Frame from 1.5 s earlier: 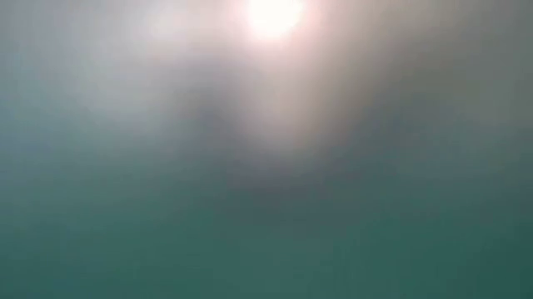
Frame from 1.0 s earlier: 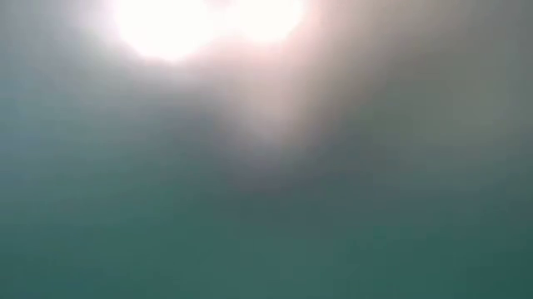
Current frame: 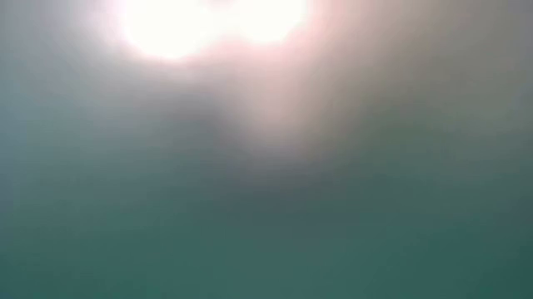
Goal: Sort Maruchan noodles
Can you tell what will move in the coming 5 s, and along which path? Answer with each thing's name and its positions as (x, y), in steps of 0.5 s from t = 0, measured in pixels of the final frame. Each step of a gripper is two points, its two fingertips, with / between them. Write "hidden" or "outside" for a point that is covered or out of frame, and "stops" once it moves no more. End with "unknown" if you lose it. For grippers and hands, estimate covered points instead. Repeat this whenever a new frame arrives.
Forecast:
robot's left gripper: (240, 156)/(252, 149) (244, 159)/(257, 149) (251, 161)/(263, 149) (259, 162)/(267, 154) (262, 147)/(269, 140) (268, 108)/(274, 99) (274, 75)/(279, 60) (273, 58)/(275, 39) (266, 45)/(266, 22) (254, 42)/(251, 16) (259, 88)/(257, 69)
robot's right gripper: (275, 178)/(283, 176) (272, 176)/(280, 173) (269, 173)/(277, 170) (267, 170)/(274, 168) (291, 133)/(296, 134) (307, 128)/(311, 130) (307, 128)/(311, 130) (306, 128)/(311, 130) (306, 126)/(311, 130) (307, 133)/(311, 136) (306, 133)/(311, 136)

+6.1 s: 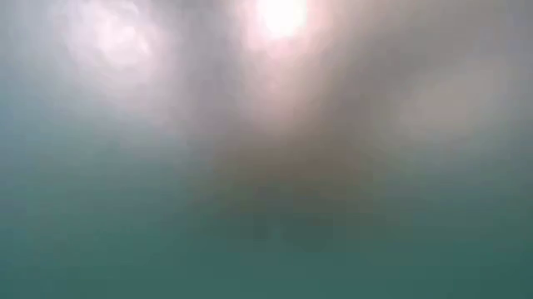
robot's left gripper: (230, 123)/(240, 123) (170, 156)/(178, 163) (201, 163)/(209, 169) (232, 154)/(239, 157) (183, 168)/(193, 171) (214, 174)/(225, 174) (215, 156)/(226, 157) (250, 137)/(260, 127) (264, 127)/(270, 114) (232, 152)/(241, 145) (225, 162)/(236, 154)
robot's right gripper: (284, 103)/(292, 111) (284, 111)/(290, 120) (301, 130)/(306, 139) (318, 109)/(322, 121) (280, 105)/(285, 116) (275, 107)/(282, 115) (281, 116)/(289, 121) (291, 130)/(299, 133) (292, 131)/(300, 133) (287, 126)/(294, 131) (275, 142)/(282, 152)

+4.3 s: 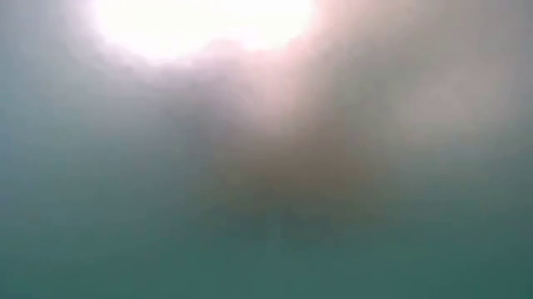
robot's left gripper: (242, 148)/(249, 139) (226, 159)/(236, 152) (223, 175)/(233, 170) (218, 183)/(227, 179) (223, 180)/(232, 176) (228, 183)/(237, 179) (229, 182)/(238, 178) (231, 174)/(239, 169) (232, 136)/(239, 125) (218, 127)/(228, 120) (213, 125)/(225, 119)
robot's right gripper: (290, 129)/(299, 132) (281, 135)/(288, 143) (278, 144)/(286, 155) (279, 142)/(288, 156) (267, 128)/(276, 145) (265, 140)/(276, 156) (240, 146)/(250, 162) (241, 145)/(245, 153) (251, 131)/(254, 138) (270, 65)/(270, 74) outside

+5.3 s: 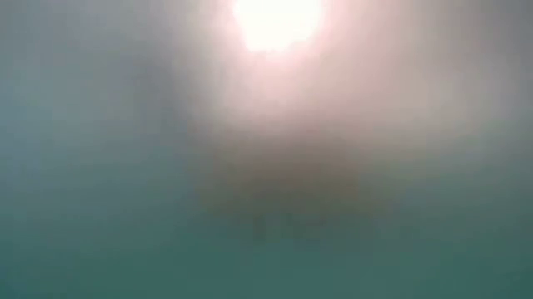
robot's left gripper: (214, 124)/(226, 118) (214, 125)/(226, 118) (213, 125)/(226, 117) (214, 126)/(227, 117) (209, 132)/(222, 125) (182, 139)/(194, 140) (156, 137)/(168, 141) (154, 146)/(170, 149) (156, 164)/(172, 168) (167, 165)/(183, 168) (180, 168)/(197, 169)
robot's right gripper: outside outside outside (405, 40)/(401, 43) (335, 66)/(337, 68) (307, 80)/(310, 85) (299, 117)/(304, 119) (284, 113)/(289, 116) (286, 114)/(291, 116) (295, 128)/(299, 130) (294, 127)/(298, 128)

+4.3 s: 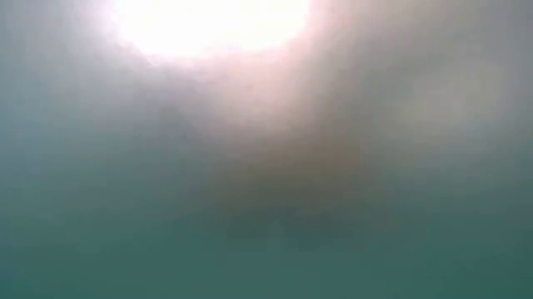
robot's left gripper: (163, 165)/(179, 168) (171, 167)/(188, 168) (213, 164)/(228, 161) (220, 150)/(235, 146) (215, 174)/(230, 174) (201, 183)/(215, 185) (187, 187)/(199, 192) (189, 185)/(202, 190) (192, 183)/(205, 188) (193, 184)/(207, 190) (191, 174)/(205, 176)
robot's right gripper: (295, 128)/(299, 130) (294, 127)/(298, 128) (294, 127)/(298, 128) (292, 125)/(296, 125) (292, 124)/(298, 124) (284, 116)/(294, 123) (267, 110)/(275, 125) (239, 124)/(250, 142) (218, 135)/(231, 152) (205, 149)/(217, 163) (208, 153)/(214, 162)

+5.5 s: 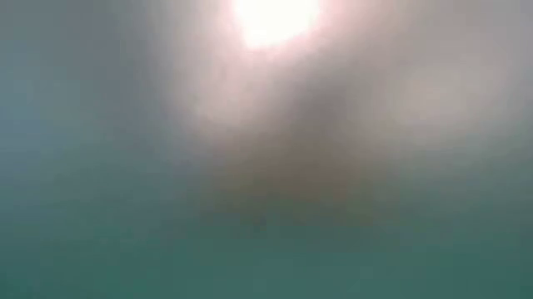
robot's left gripper: (166, 155)/(182, 157) (154, 153)/(171, 155) (147, 148)/(165, 152) (148, 149)/(166, 152) (152, 145)/(169, 148) (153, 145)/(170, 148) (156, 145)/(174, 147) (162, 141)/(179, 143) (112, 117)/(124, 127) (15, 120)/(22, 133) (21, 146)/(28, 158)
robot's right gripper: (227, 140)/(231, 146) (249, 112)/(252, 119) (273, 52)/(272, 65) (289, 3)/(281, 26) (268, 82)/(262, 97) (281, 53)/(270, 78) (275, 35)/(280, 39) (306, 108)/(313, 103) (319, 137)/(328, 133) (314, 136)/(323, 134) (314, 136)/(323, 134)

